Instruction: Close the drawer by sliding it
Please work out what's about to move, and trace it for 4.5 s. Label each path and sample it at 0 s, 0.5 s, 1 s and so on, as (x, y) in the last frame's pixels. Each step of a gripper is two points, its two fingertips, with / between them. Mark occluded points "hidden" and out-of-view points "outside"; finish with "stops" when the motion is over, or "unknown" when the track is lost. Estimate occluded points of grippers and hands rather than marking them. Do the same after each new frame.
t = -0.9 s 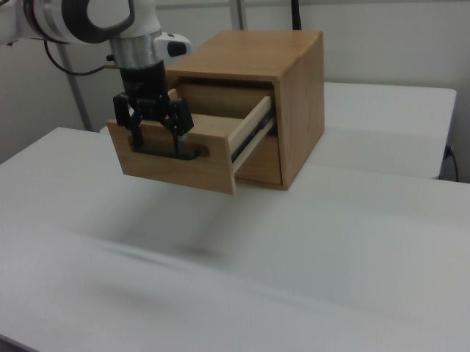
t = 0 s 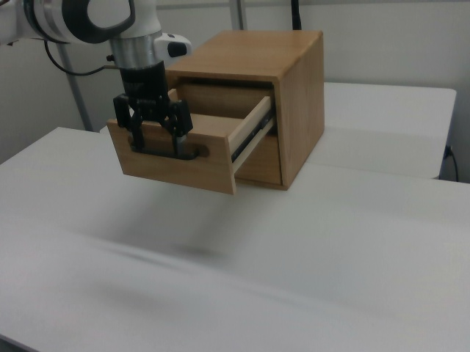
wooden drawer with black handle: (195, 139) (195, 139) (195, 139) (202, 132) (208, 124) (215, 116) (222, 108) stops
gripper: (180, 152)/(144, 148) (167, 159)/(156, 158) (159, 172)/(151, 171) (172, 160)/(172, 159) (189, 142)/(188, 142) (207, 128)/(207, 128) (222, 115)/(221, 115) (223, 113)/(222, 113) (192, 139)/(184, 137) (157, 151)/(129, 141)

